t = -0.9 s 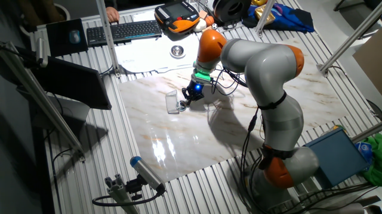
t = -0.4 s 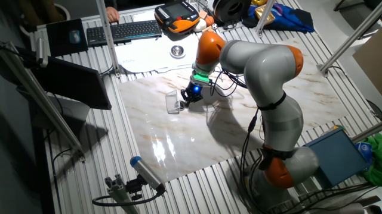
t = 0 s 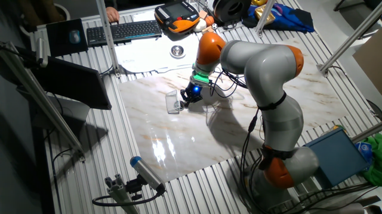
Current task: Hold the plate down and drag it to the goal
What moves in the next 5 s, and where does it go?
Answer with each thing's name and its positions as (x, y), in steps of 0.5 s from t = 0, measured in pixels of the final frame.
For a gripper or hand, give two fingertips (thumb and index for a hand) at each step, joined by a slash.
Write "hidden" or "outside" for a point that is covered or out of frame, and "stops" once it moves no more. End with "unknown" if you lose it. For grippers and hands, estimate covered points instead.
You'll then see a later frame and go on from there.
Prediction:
human hand: (108, 20)/(111, 23) (108, 20)/(111, 23) (108, 20)/(111, 23) (108, 20)/(111, 23) (108, 20)/(111, 23) (108, 20)/(111, 23) (108, 20)/(111, 23) (108, 20)/(111, 23) (137, 24)/(142, 25) (125, 27)/(130, 30) (141, 25)/(147, 27)
gripper: (186, 106)/(186, 106) (185, 106)/(185, 106) (184, 106)/(184, 106) (183, 106)/(183, 106) (181, 107)/(181, 107) (183, 104)/(183, 104) (188, 98)/(188, 98) (189, 96)/(189, 96) (189, 97)/(189, 97) stops

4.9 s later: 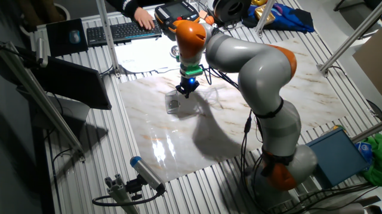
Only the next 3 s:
human hand: (141, 26)/(147, 29) (138, 19)/(146, 21) (138, 19)/(145, 21) (138, 19)/(145, 21) (138, 19)/(145, 21) (137, 17)/(143, 19) (133, 13)/(139, 15)

